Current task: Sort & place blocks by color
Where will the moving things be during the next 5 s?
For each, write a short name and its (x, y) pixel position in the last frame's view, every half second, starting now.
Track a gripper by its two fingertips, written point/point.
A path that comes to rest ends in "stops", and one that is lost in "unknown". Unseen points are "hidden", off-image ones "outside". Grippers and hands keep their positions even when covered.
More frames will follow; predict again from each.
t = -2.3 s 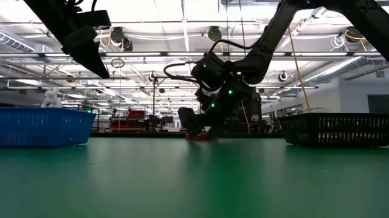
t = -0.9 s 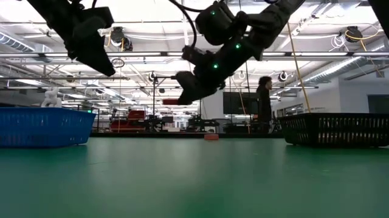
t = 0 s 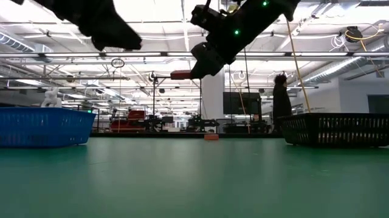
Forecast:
dark red block: (184, 74) (184, 73) (179, 64) (169, 48) (159, 33) (168, 33) (188, 43) hidden hidden hidden hidden
robot's left gripper: (140, 48)/(140, 43) (146, 41)/(146, 34) (147, 41)/(147, 34) (151, 43)/(153, 35) (153, 39)/(154, 30) (152, 36)/(152, 31) (148, 28)/(146, 13) outside outside outside outside
robot's right gripper: (192, 76)/(195, 73) (194, 74)/(196, 71) (189, 68)/(191, 64) (179, 47)/(180, 42) (164, 27)/(165, 22) (161, 20)/(162, 15) (185, 36)/(187, 30) outside outside outside outside

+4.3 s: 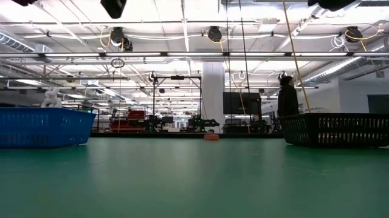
robot's right gripper: outside outside outside outside outside (162, 5)/(164, 3) (198, 26)/(202, 30) (204, 45)/(211, 49) (217, 79)/(225, 81) (216, 76)/(224, 80) (217, 79)/(226, 84)

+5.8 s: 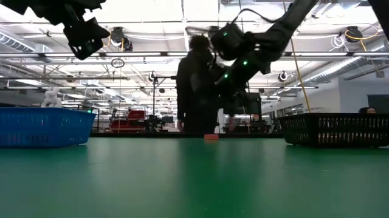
orange-red block: (211, 137) (211, 137) (211, 137) (211, 137) (211, 137) (201, 120) (180, 85) (168, 64) (165, 55) (163, 48) (157, 38)
robot's left gripper: (106, 35)/(95, 8) (111, 27)/(99, 2) (112, 27)/(99, 2) (112, 26)/(99, 2) (113, 28)/(101, 3) (116, 30)/(105, 8) (129, 56)/(125, 39) (151, 52)/(149, 33) (158, 47)/(159, 27) (155, 59)/(157, 40) (162, 47)/(163, 28)
robot's right gripper: (200, 106)/(210, 108) (203, 125)/(217, 128) (204, 127)/(219, 130) (203, 138)/(216, 139) (208, 148)/(214, 148) (201, 129)/(207, 130) (172, 89)/(174, 88) (155, 56)/(158, 54) (152, 47)/(155, 44) (154, 46)/(157, 43) (147, 31)/(150, 29)

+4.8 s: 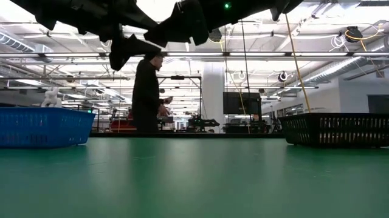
orange-red block: (157, 40) (156, 37) (150, 40) (115, 46) (71, 64) (12, 98) (22, 107) hidden hidden hidden hidden
robot's left gripper: (160, 52)/(162, 33) (162, 45)/(163, 30) (163, 38)/(163, 32) (153, 42)/(153, 37) (72, 68)/(72, 63) (25, 99)/(25, 95) (33, 105)/(32, 101) (41, 102)/(36, 94) (65, 73)/(64, 64) (91, 20)/(86, 7) (98, 49)/(92, 39)
robot's right gripper: (148, 34)/(150, 32) (146, 29)/(149, 27) (147, 33)/(153, 31) (197, 34)/(200, 39) (239, 44)/(240, 52) (255, 34)/(252, 51) (259, 32)/(255, 51) (261, 22)/(255, 41) (284, 25)/(274, 42) (297, 39)/(286, 55) (301, 50)/(289, 63)

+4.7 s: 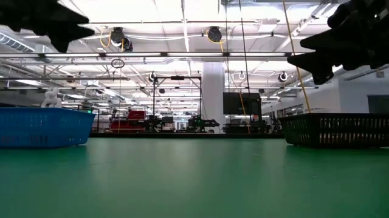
robot's left gripper: (96, 31)/(90, 20) (98, 53)/(91, 43) stops

